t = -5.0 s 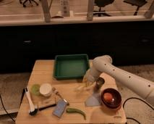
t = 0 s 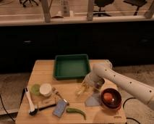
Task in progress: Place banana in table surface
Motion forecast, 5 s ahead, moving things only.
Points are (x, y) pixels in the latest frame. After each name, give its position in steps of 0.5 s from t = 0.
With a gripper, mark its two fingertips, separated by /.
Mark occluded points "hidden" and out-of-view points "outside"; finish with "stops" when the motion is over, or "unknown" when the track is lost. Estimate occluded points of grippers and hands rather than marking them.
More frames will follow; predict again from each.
robot's right gripper: (86, 90)/(82, 86) (86, 90)/(82, 86) (85, 91)/(82, 87) (87, 93)/(79, 85) (89, 95)/(77, 83) stops

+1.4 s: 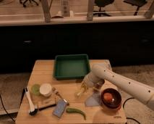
robot's right gripper: (86, 93)/(79, 85) (89, 95)/(77, 83) stops

